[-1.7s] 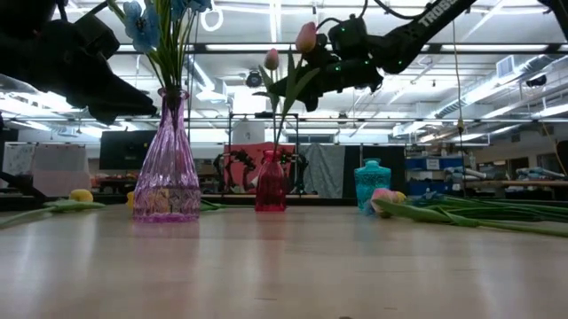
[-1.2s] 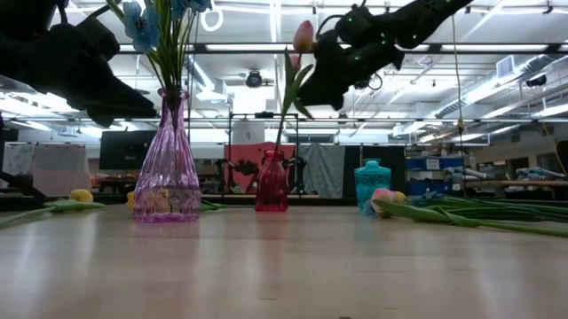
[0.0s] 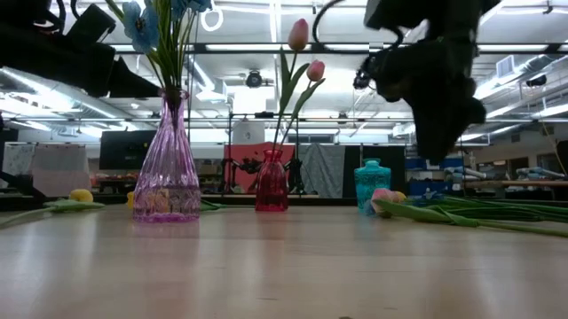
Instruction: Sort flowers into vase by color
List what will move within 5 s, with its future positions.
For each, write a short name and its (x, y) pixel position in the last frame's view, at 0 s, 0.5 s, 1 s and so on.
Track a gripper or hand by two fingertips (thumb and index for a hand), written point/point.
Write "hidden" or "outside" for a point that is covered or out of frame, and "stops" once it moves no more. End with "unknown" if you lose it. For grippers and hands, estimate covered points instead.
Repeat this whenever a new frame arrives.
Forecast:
pink tulip: (444, 215) (444, 215) (427, 198) (400, 170) (369, 138) (334, 100) (317, 90) (290, 68) (291, 92) (289, 99) (284, 99)
robot's left gripper: (161, 93)/(164, 93) (160, 95)/(163, 96) (160, 94)/(163, 96) (160, 95)/(163, 96) (158, 94)/(158, 91) (157, 91)/(156, 88) (157, 88)/(157, 85) (158, 85)/(158, 81) stops
robot's right gripper: (424, 159)/(435, 165) (455, 195)/(464, 196) (476, 235)/(482, 232) (462, 223)/(463, 223) (389, 138)/(389, 138) (330, 102)/(330, 102) (308, 88)/(308, 88) (282, 54)/(282, 54) (291, 92)/(291, 92) (270, 84)/(270, 84) (270, 74)/(270, 74)

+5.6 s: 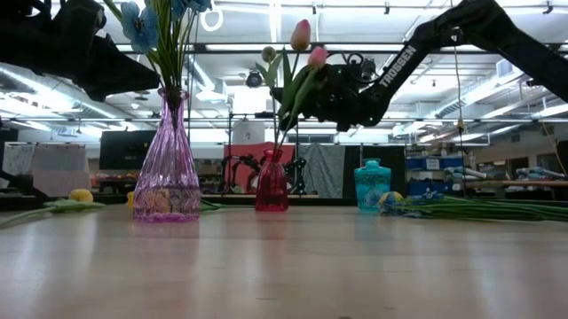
pink tulip: (278, 99) (281, 103) (286, 115) (289, 124) stops
robot's left gripper: (158, 84)/(159, 78) (158, 84)/(159, 78) (158, 83)/(159, 77) (158, 83)/(159, 77) (158, 83)/(159, 77) (158, 83)/(159, 77) (158, 83)/(159, 77) (158, 83)/(159, 77) (161, 70)/(160, 67) (159, 78)/(159, 77) (157, 88)/(157, 86)
robot's right gripper: (272, 88)/(272, 89) (278, 89)/(273, 93) (287, 95)/(280, 101) (301, 98)/(294, 105) (314, 103)/(309, 108) (329, 41)/(326, 45) outside (312, 44)/(313, 49) (406, 139)/(408, 140) (480, 195)/(483, 194) (493, 219)/(494, 217)

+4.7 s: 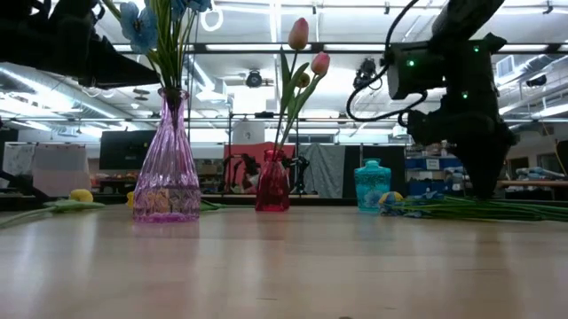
yellow tulip: (446, 205) (446, 205) (441, 206) (441, 206) (434, 201) (377, 113) (361, 101) (344, 89) (345, 109) (345, 121) (345, 121)
blue flower bunch: (467, 208) (466, 208) (463, 208) (463, 208) (459, 207) (446, 207) stops
robot's left gripper: (159, 79)/(159, 77) (157, 89)/(157, 87) (157, 89)/(157, 87) (156, 92)/(156, 91) (156, 92)/(156, 90) (156, 92)/(156, 90) (156, 92)/(156, 89) (156, 92)/(156, 90) (155, 96)/(155, 94) (150, 112)/(150, 109) (143, 142)/(147, 139)
robot's right gripper: (486, 201)/(488, 200) (491, 214)/(492, 213) (478, 196)/(480, 195) (494, 211)/(498, 207) (485, 208)/(485, 208) (398, 134)/(399, 135) (359, 82)/(360, 82) (345, 103)/(345, 103) (351, 129)/(354, 130) (374, 113)/(379, 116) (378, 93)/(383, 96)

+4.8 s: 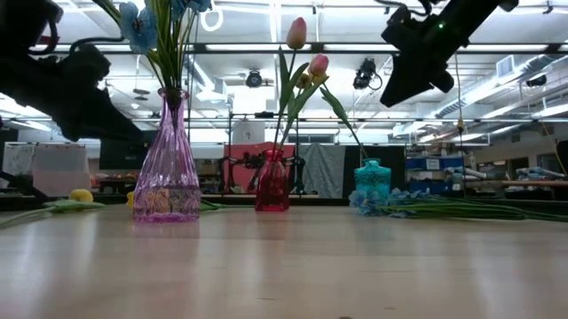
yellow tulip: (53, 207) (53, 207) (53, 207) (53, 207) (53, 207) (53, 207) (53, 207) (67, 192) (107, 155) (139, 110) (169, 65)
robot's left gripper: (138, 139)/(141, 135) (149, 157)/(154, 154) (156, 179)/(159, 176) (117, 169)/(122, 164) (62, 159)/(75, 152) (44, 178)/(60, 176) (39, 202)/(55, 202) (43, 216)/(49, 216) (87, 173)/(87, 173) (156, 84)/(156, 84) (170, 63)/(170, 63)
robot's right gripper: (382, 103)/(386, 106) (377, 80)/(382, 83) (378, 81)/(382, 84) (339, 67)/(341, 69) (352, 35)/(355, 37) (351, 34)/(354, 36) (346, 36)/(349, 38) (346, 36)/(349, 38) (346, 37)/(349, 39) (340, 54)/(343, 56) (335, 70)/(338, 73)

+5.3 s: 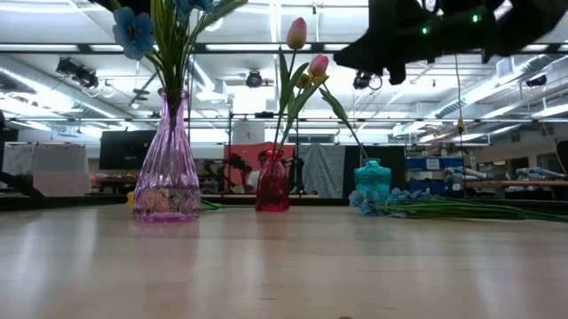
yellow tulip: (186, 37) (211, 17) (233, 16) (235, 14) (240, 13) (261, 10) (305, 32) (354, 61) (367, 81) (371, 97) (375, 113)
robot's left gripper: (191, 44)/(191, 44) (219, 4)/(219, 4) outside outside outside outside outside (181, 18)/(182, 12) (180, 27)/(181, 22) stops
robot's right gripper: (333, 59)/(336, 62) outside outside outside outside outside (326, 1)/(326, 4) (353, 60)/(355, 61) (356, 77)/(357, 78) (363, 106)/(364, 107) (367, 119)/(370, 120)

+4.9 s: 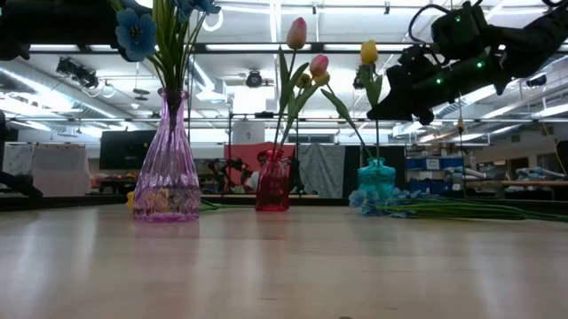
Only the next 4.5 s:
yellow tulip: (375, 111) (359, 120) stops
person's hand: outside outside outside outside (54, 193)/(58, 196) (58, 193)/(63, 195) (63, 175)/(68, 179) outside outside outside
robot's left gripper: (180, 29)/(181, 23) (170, 21)/(169, 15) (155, 22)/(155, 17) (162, 41)/(162, 37) (162, 43)/(162, 39) (161, 42)/(162, 38) (160, 40)/(161, 37) (162, 50)/(164, 47) stops
robot's right gripper: (367, 116)/(369, 118) (374, 131)/(380, 135) (386, 110)/(392, 119) (404, 119)/(413, 129) (422, 134)/(431, 144) (402, 123)/(410, 132) (432, 143)/(439, 145) (508, 190)/(510, 189) (552, 207)/(552, 203) outside

